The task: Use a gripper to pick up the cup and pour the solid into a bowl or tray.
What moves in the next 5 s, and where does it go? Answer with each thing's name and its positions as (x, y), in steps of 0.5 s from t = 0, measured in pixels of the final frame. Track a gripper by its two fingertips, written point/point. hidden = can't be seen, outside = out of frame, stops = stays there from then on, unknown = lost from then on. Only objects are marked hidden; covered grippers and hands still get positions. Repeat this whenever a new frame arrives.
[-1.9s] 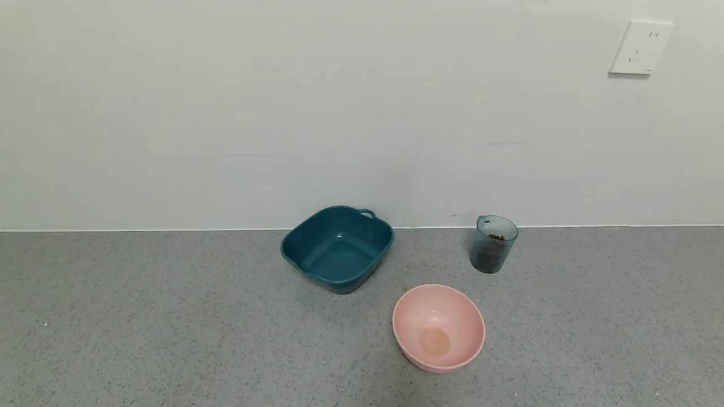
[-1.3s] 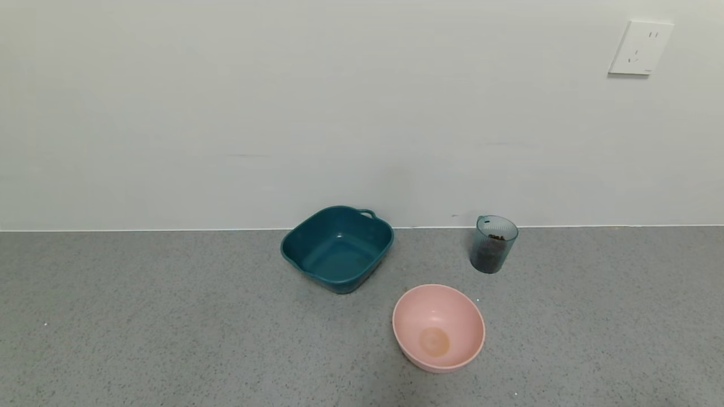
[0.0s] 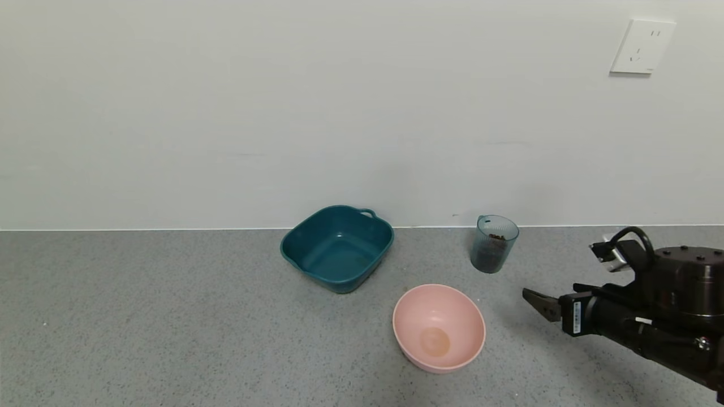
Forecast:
translucent blue cup: (493, 244) (493, 244) (493, 244) (493, 244) (493, 244) (493, 244) (494, 244) (494, 243) (495, 241) (496, 225) (498, 212)
brown coffee beans: (490, 252) (490, 252) (490, 252) (490, 252) (490, 252) (490, 252) (490, 252) (491, 251) (491, 249) (493, 234) (496, 223)
robot's right gripper: (527, 292)/(575, 286) (500, 288)/(543, 282) (487, 277)/(527, 272) (477, 264)/(516, 258) (472, 250)/(511, 246) (470, 244)/(509, 241) (470, 241)/(509, 239) (474, 241)/(505, 239) (474, 240)/(505, 238) (477, 228)/(510, 226) (479, 216)/(515, 206)

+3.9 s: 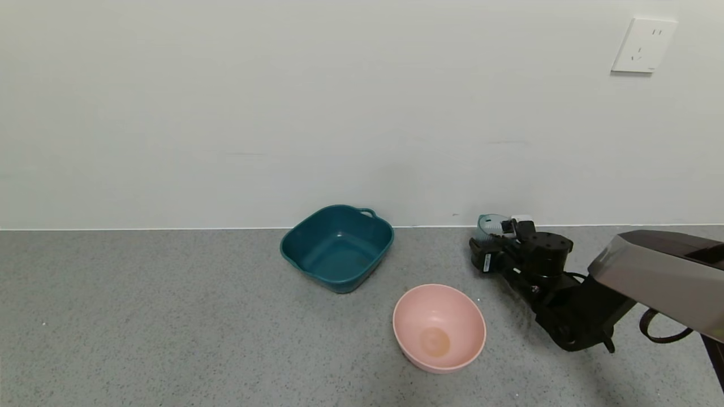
translucent blue cup: (494, 243) (496, 227) (498, 213) (500, 212) (500, 220) (495, 237) (492, 253) (491, 268) (490, 274) stops
brown coffee beans: (491, 251) (493, 236) (496, 223) (500, 222) (501, 231) (498, 245) (497, 260) (497, 274) (495, 280) (493, 284) (490, 287)
robot's right gripper: (474, 240)/(505, 239) (477, 230)/(509, 228) (478, 216)/(514, 208) (481, 223)/(519, 207) (484, 237)/(517, 209) (479, 258)/(508, 226) (476, 272)/(499, 235) (483, 285)/(499, 246) (489, 287)/(499, 246) (490, 287)/(496, 247) (487, 293)/(490, 253)

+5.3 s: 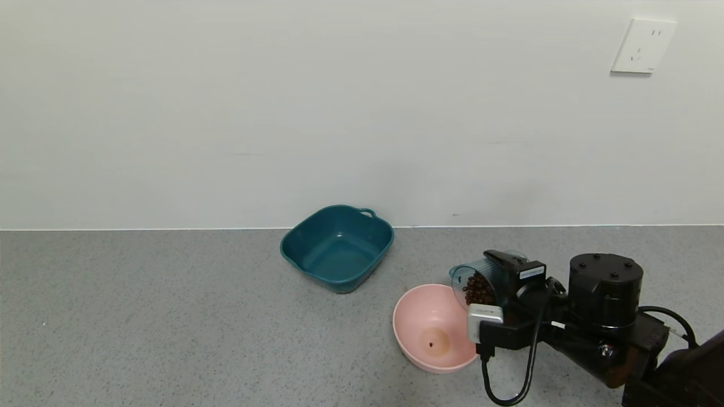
brown coffee beans: (489, 288) (486, 288) (484, 288) (475, 295) (471, 301) (464, 310) (457, 319) (446, 333) (439, 341) stops

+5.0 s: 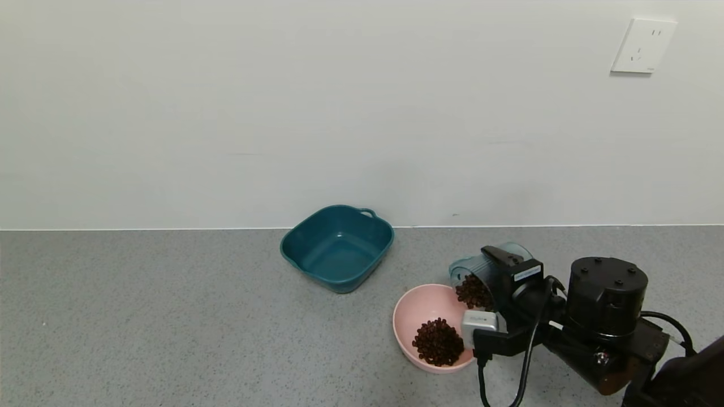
translucent blue cup: (490, 276) (484, 272) (497, 241) (513, 223) (517, 227) (520, 239) (524, 247) (526, 254) (524, 260) stops
robot's right gripper: (490, 288)/(486, 251) (483, 282)/(492, 242) (488, 254)/(512, 217) (499, 236)/(534, 206) (499, 238)/(536, 220) (500, 242)/(538, 236) (504, 245)/(541, 241) (510, 253)/(546, 250) (506, 258)/(542, 255) stops

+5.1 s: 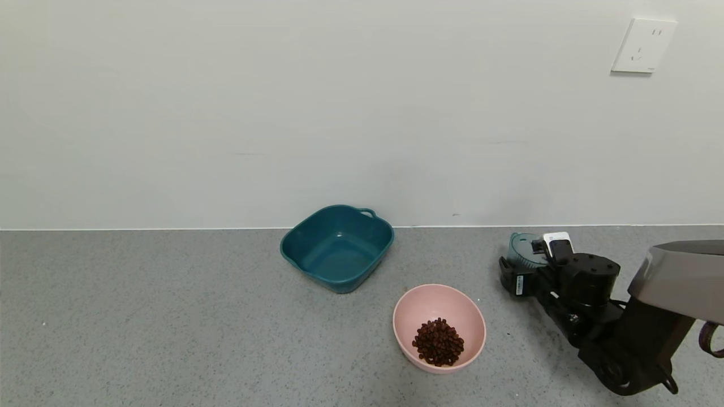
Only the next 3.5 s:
robot's right gripper: (504, 260)/(548, 256) (507, 264)/(552, 260) (519, 264)/(568, 260) (565, 277)/(623, 268) (660, 321)/outside outside outside outside

